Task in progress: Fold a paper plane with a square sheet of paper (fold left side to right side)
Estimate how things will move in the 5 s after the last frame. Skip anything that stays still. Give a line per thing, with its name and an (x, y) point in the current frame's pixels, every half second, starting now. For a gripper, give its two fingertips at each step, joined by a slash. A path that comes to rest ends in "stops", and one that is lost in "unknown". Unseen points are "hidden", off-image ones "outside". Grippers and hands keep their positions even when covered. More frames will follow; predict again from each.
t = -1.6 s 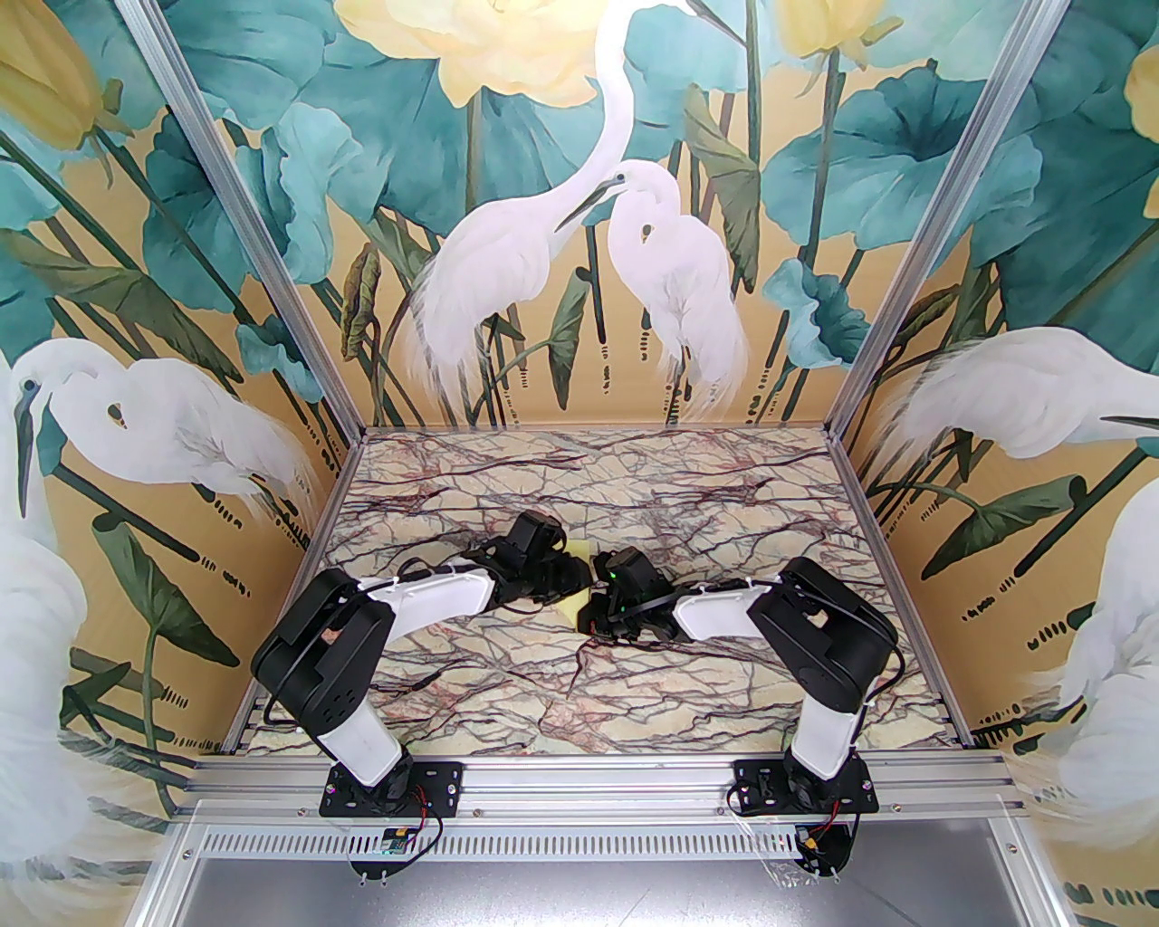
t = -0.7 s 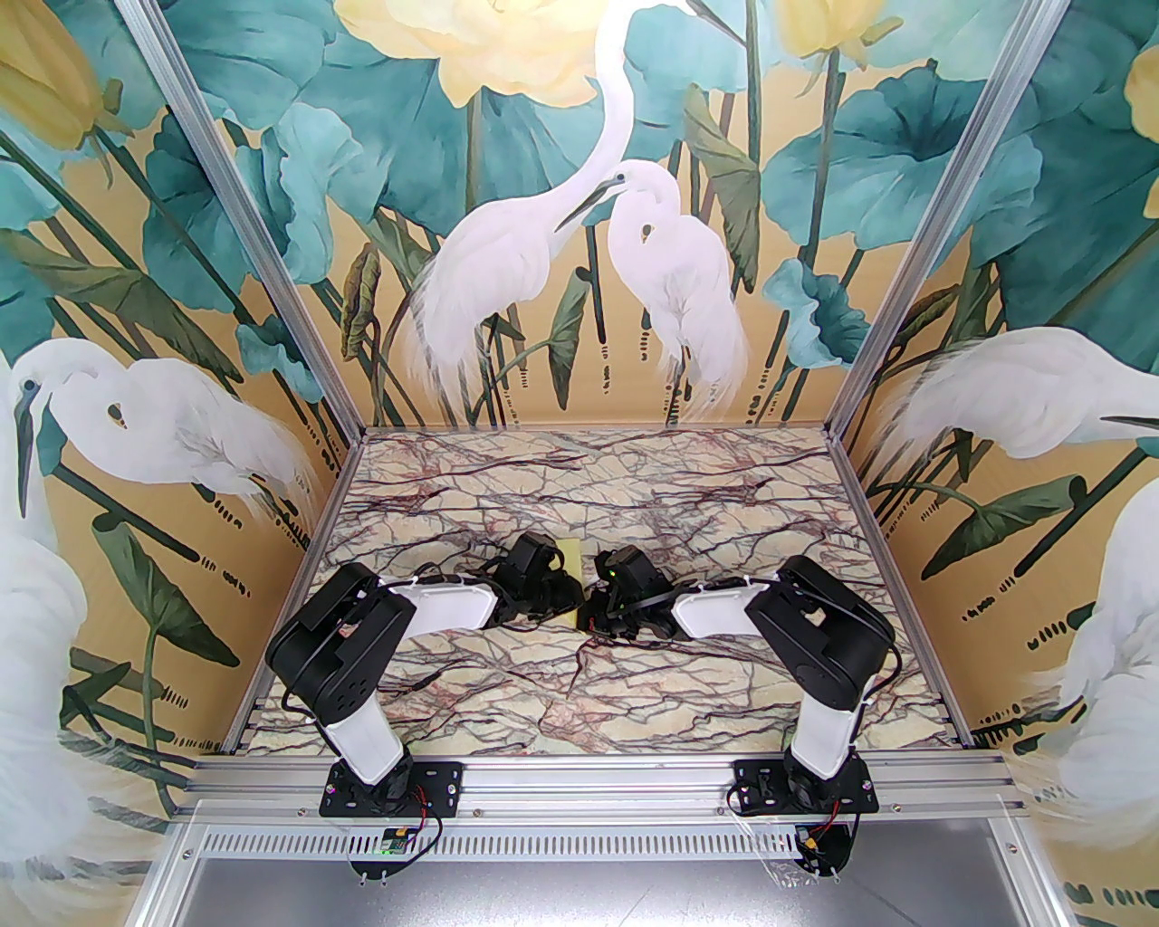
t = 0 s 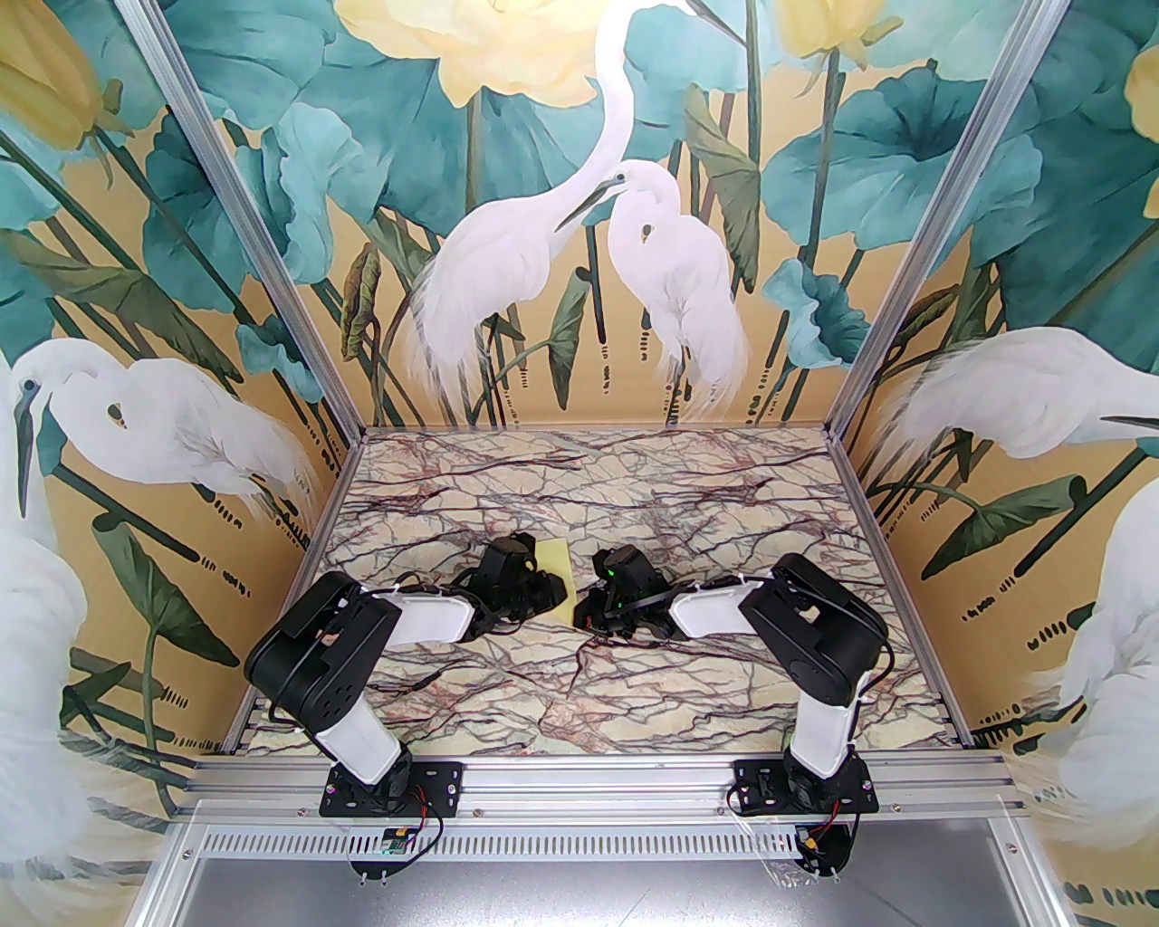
left gripper: (563, 594)/(563, 594) (546, 588)/(546, 588) (528, 582)/(528, 582) (516, 580)/(516, 580) (527, 591)/(527, 591) (537, 595)/(537, 595) stops
right gripper: (576, 623)/(576, 623) (577, 623)/(577, 623) (577, 624)/(577, 624) (575, 619)/(575, 619) (566, 596)/(566, 596) (570, 597)/(570, 597) (567, 600)/(567, 600) (561, 604)/(561, 604) stops

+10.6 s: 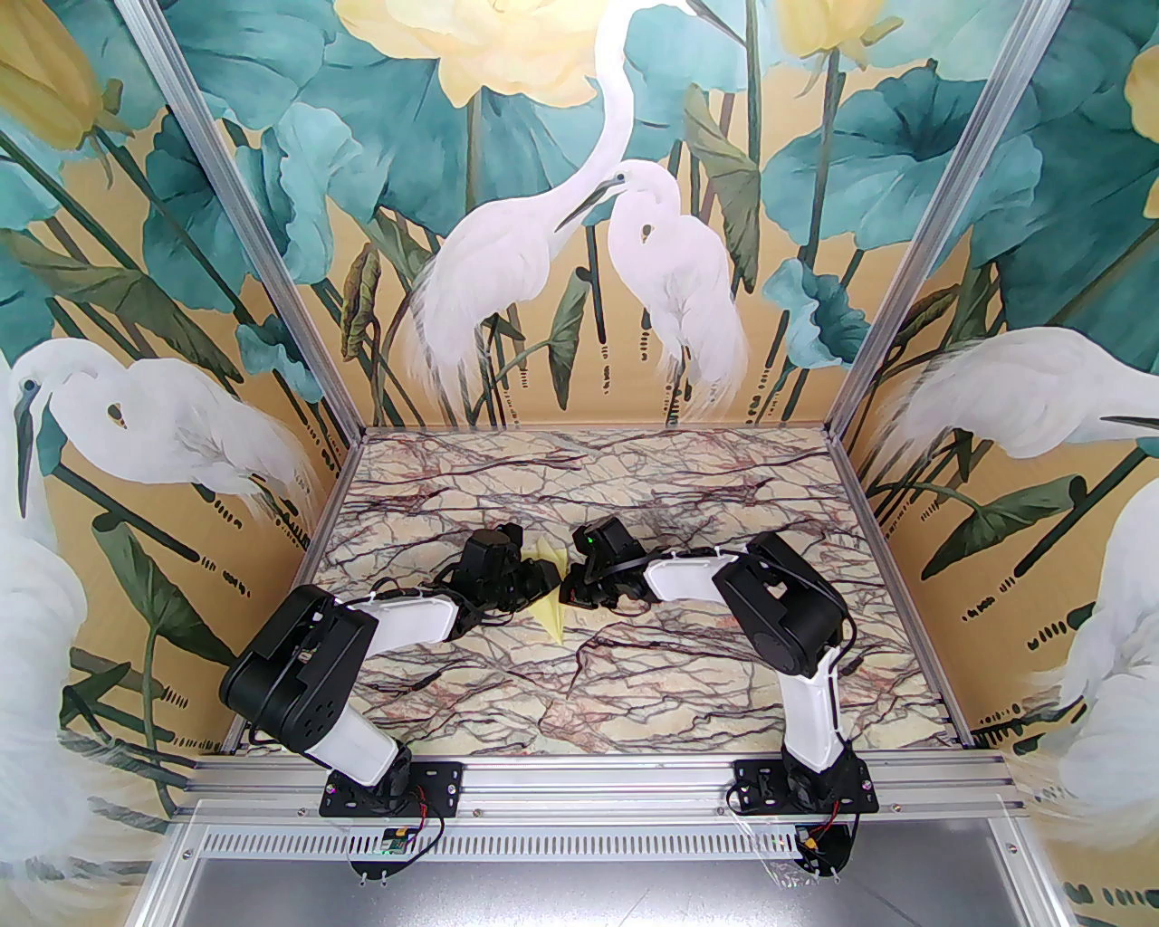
left gripper: (558, 583)/(558, 583) (556, 585)/(556, 585) (555, 587)/(555, 587) (554, 588)/(554, 588) (554, 588)/(554, 588) (554, 589)/(554, 589) (555, 590)/(555, 590) (556, 592)/(556, 592) (560, 604)/(560, 604) (567, 623)/(567, 623) (570, 626)/(570, 626)
right gripper: (561, 599)/(561, 599) (561, 599)/(561, 599) (563, 599)/(563, 599) (570, 591)/(570, 591) (568, 579)/(568, 579) stops

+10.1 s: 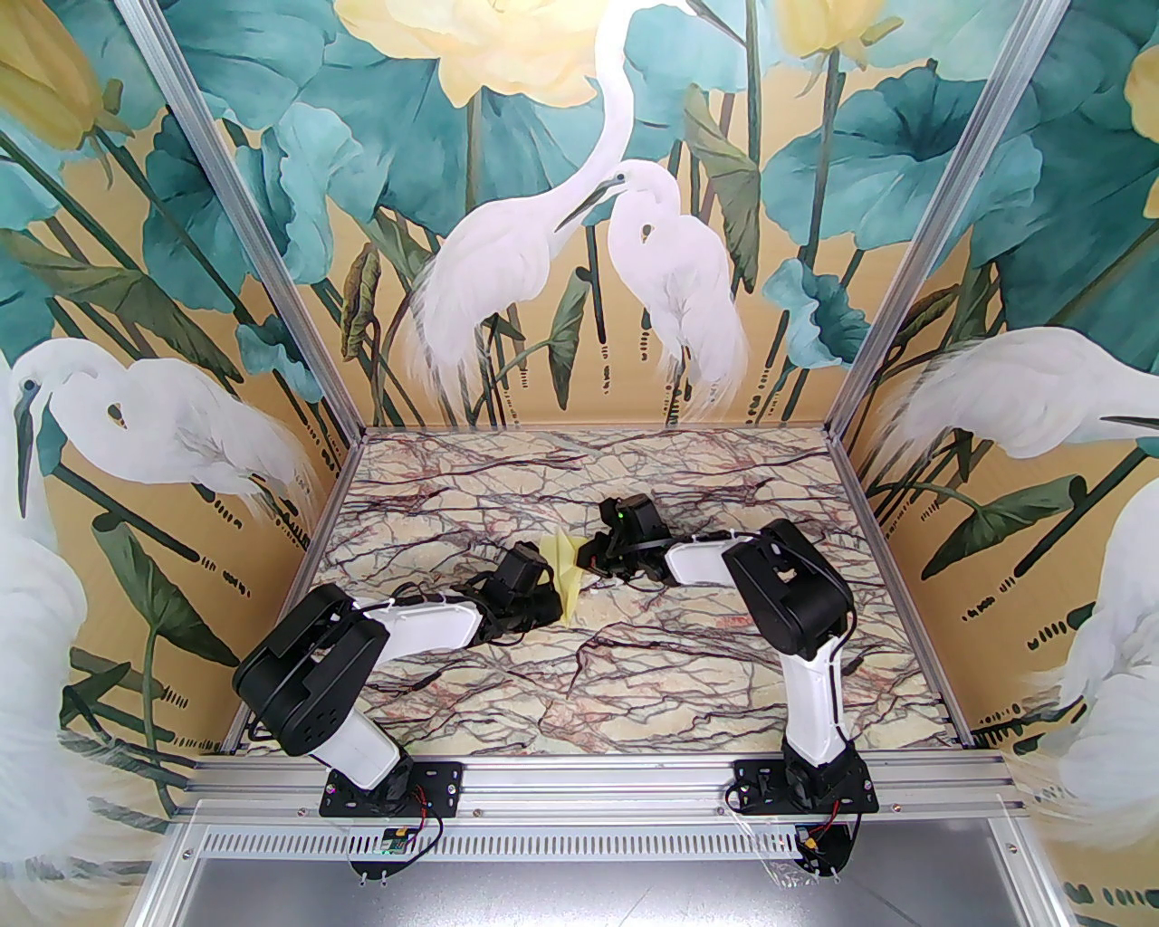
left gripper: (558, 616)/(558, 616) (559, 616)/(559, 616) (560, 616)/(560, 616) (560, 616)/(560, 616) (567, 604)/(567, 604) (577, 610)/(577, 610) (584, 614)/(584, 614) (583, 617)/(583, 617) stops

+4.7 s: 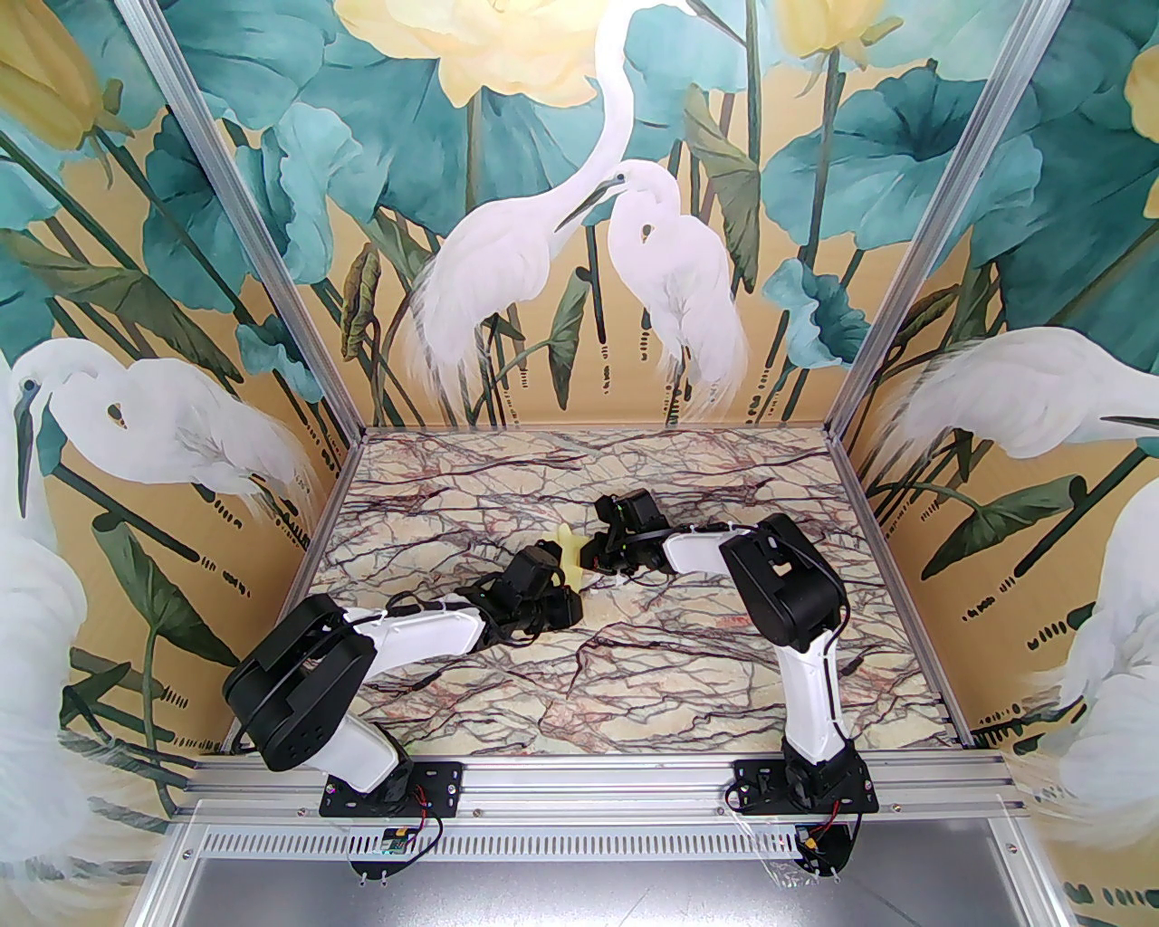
left gripper: (578, 617)/(578, 617) (576, 626)/(576, 626) (579, 596)/(579, 596) (578, 582)/(578, 582) (576, 568)/(576, 568) (575, 559)/(575, 559) stops
right gripper: (581, 563)/(581, 563) (581, 563)/(581, 563) (581, 563)/(581, 563) (581, 563)/(581, 563) (581, 563)/(581, 563) (581, 563)/(581, 563) (581, 563)/(581, 563) (581, 563)/(581, 563) (580, 563)/(580, 563) (577, 569)/(577, 569) (563, 583)/(563, 583)

